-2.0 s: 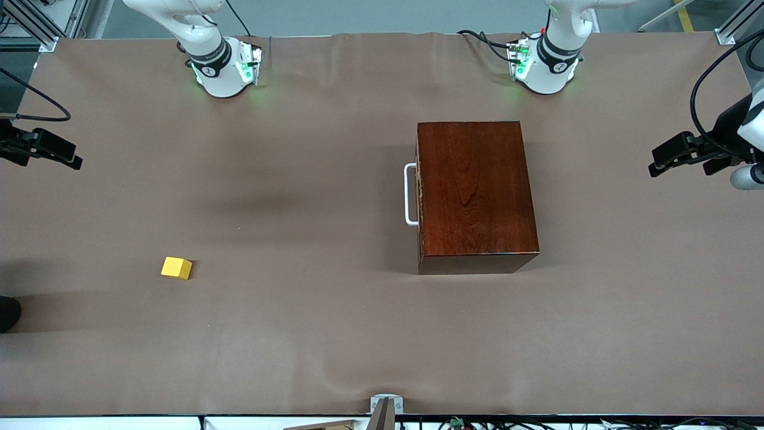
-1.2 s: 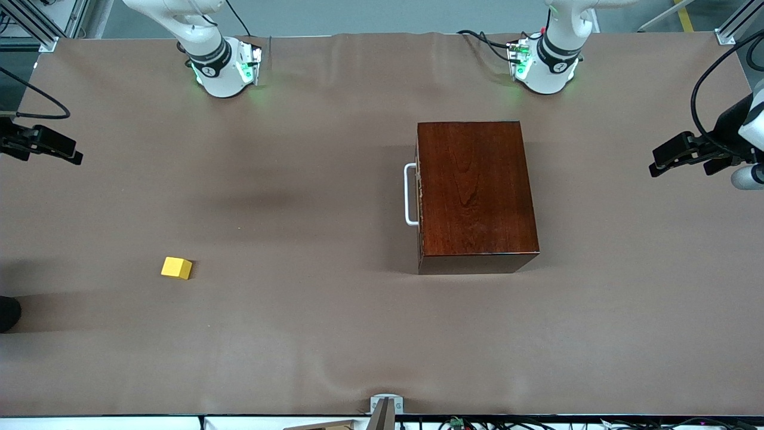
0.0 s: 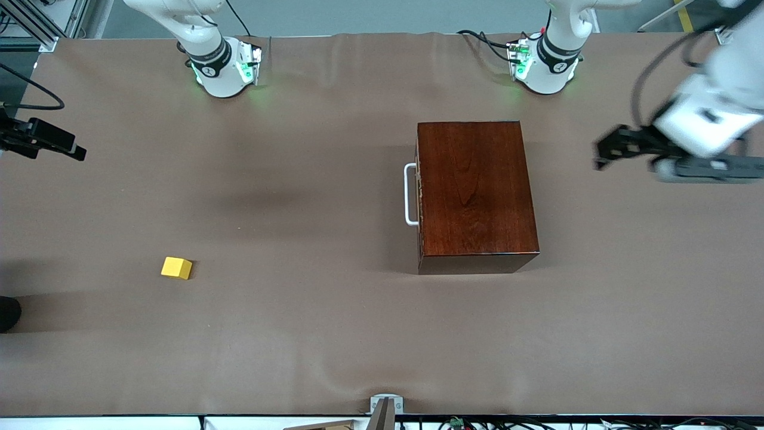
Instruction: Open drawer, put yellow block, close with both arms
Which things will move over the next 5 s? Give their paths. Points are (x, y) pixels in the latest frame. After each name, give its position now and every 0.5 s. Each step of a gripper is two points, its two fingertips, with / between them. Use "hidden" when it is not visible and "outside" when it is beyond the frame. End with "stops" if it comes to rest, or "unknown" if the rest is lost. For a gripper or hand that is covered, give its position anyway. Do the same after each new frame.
wooden drawer with white handle: (467, 197) (467, 197) (467, 197) (467, 197) (467, 197) (467, 197) (467, 197) (466, 197) (460, 197) (449, 197) (444, 197)
robot's left gripper: (599, 167)/(650, 168) (454, 147)/(501, 148) (377, 143)/(420, 142) (354, 158)/(392, 156) (364, 176)/(400, 174) (372, 185)/(406, 183) (378, 191)/(410, 189) (376, 192)/(408, 190) (370, 194)/(402, 192) (353, 193)/(385, 194) (351, 195)/(384, 195)
robot's right gripper: (39, 154)/(83, 156) (38, 154)/(82, 155) (39, 153)/(83, 155) (43, 154)/(87, 155) (50, 154)/(94, 154) (54, 155)/(99, 154) (58, 157)/(104, 156) (66, 171)/(110, 170) (90, 202)/(131, 202) (99, 210)/(140, 210) (98, 210)/(139, 210)

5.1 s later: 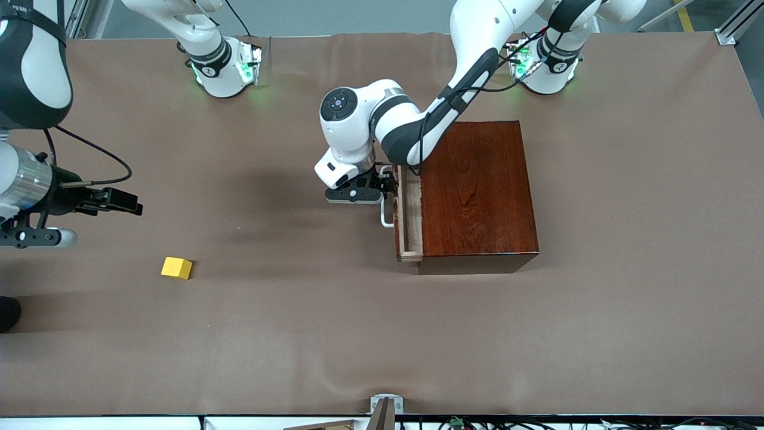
yellow block: (177, 268) (177, 268) (177, 268) (177, 268) (177, 268) (177, 268) (176, 268) (173, 270) (167, 276) (193, 280) (258, 260)
wooden drawer with white handle: (444, 197) (444, 197) (444, 197) (437, 197) (418, 197) stops
robot's left gripper: (351, 195)/(384, 196) (350, 196)/(383, 197) (350, 196)/(383, 197) (342, 198)/(376, 199) (330, 196)/(364, 199) (310, 194)/(345, 199) (331, 202)/(370, 203) (454, 202)/(500, 193) (570, 193)/(620, 188) (609, 186)/(659, 186) (618, 190)/(667, 190)
robot's right gripper: (99, 211)/(140, 210) (119, 223)/(156, 224) (116, 253)/(150, 256) (142, 274)/(175, 275) (152, 270)/(183, 275) (157, 266)/(187, 271) (162, 266)/(188, 269) (163, 269)/(181, 270) (151, 275)/(171, 271) (180, 286)/(198, 271) (251, 271)/(259, 248)

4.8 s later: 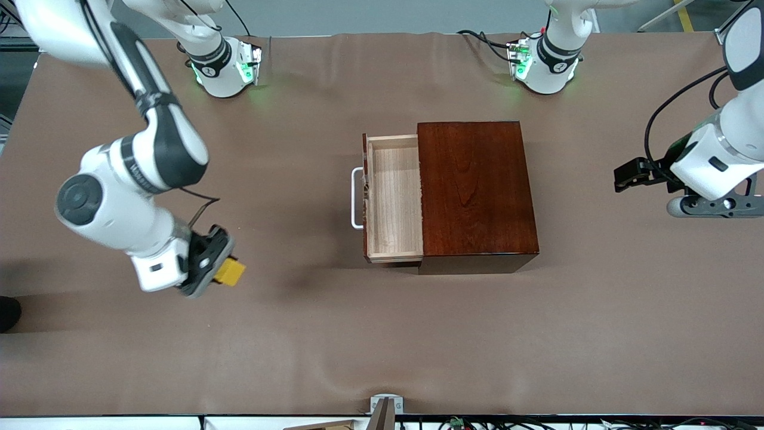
yellow block: (229, 272) (291, 246) (356, 204) (371, 201) (386, 199) (390, 199) stops
robot's left gripper: (618, 188)/(667, 188) (617, 185)/(666, 185) (615, 183)/(663, 184) (617, 184)/(665, 184) (616, 184)/(665, 184) (615, 184)/(664, 184) (615, 184)/(663, 184) (614, 184)/(662, 184) (612, 184)/(661, 184) (575, 177)/(625, 183) (447, 123)/(490, 141)
robot's right gripper: (219, 280)/(232, 260) (285, 257)/(289, 235) (354, 212)/(351, 191) (386, 193)/(382, 174) (389, 205)/(385, 187) (393, 204)/(389, 186) (395, 211)/(388, 180) (384, 209)/(379, 176) (268, 255)/(282, 216) (136, 281)/(168, 245) (93, 267)/(136, 240)

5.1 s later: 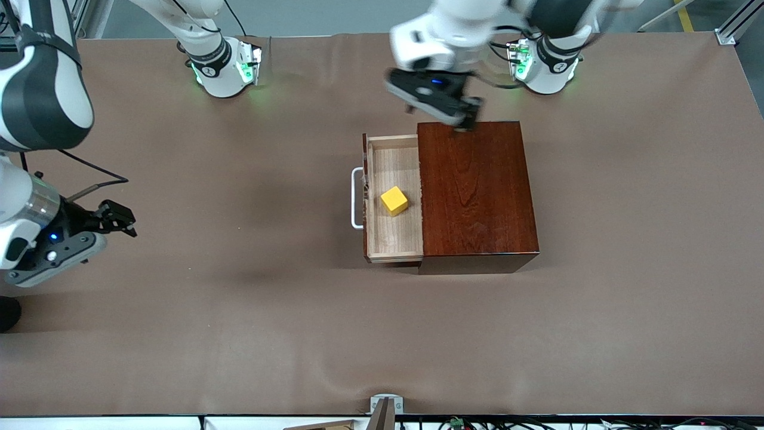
yellow block: (394, 201) (394, 201) (394, 201) (394, 201) (394, 201) (397, 201) (414, 199) hidden hidden hidden hidden
wooden drawer with white handle: (413, 197) (413, 197) (413, 197) (413, 197) (413, 197) (416, 197) (434, 197) (445, 197) (457, 197) (467, 197) (467, 197)
robot's left gripper: (410, 112)/(449, 135) (342, 120)/(358, 156) (343, 165)/(346, 199) (349, 181)/(348, 212) (356, 185)/(355, 216) (361, 185)/(361, 216) (380, 182)/(377, 214) (404, 181)/(401, 214) (415, 183)/(412, 215) (395, 186)/(398, 217) (377, 181)/(406, 203)
robot's right gripper: (87, 257)/(132, 233) (55, 221)/(103, 210) (58, 173)/(103, 172) (59, 173)/(103, 172) (59, 173)/(103, 172) (56, 172)/(100, 173) (55, 173)/(99, 172) (56, 157)/(101, 153) (54, 153)/(100, 149) (50, 153)/(96, 148) (43, 152)/(91, 148)

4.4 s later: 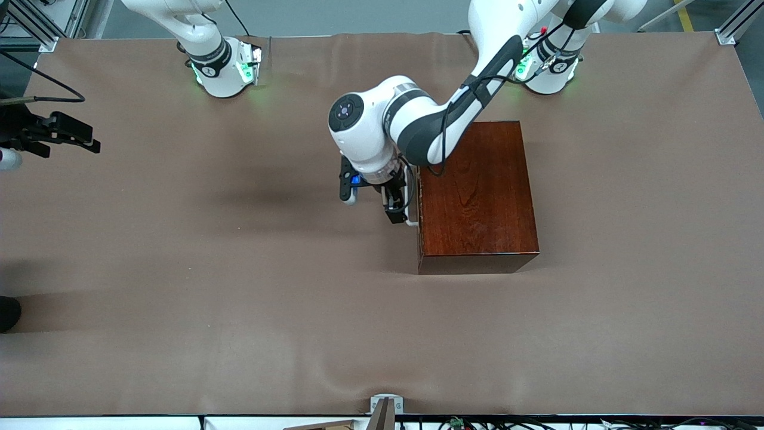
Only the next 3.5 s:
robot's left gripper: (402, 187)/(403, 218) (373, 179)/(397, 203) (466, 203)/(512, 218) (572, 201)/(625, 204) (614, 189)/(664, 189) (617, 174)/(666, 175) (625, 173)/(674, 173) (627, 175)/(676, 174)
robot's right gripper: (51, 153)/(97, 148) (43, 152)/(91, 148) (41, 154)/(88, 151) (40, 159)/(88, 156) stops

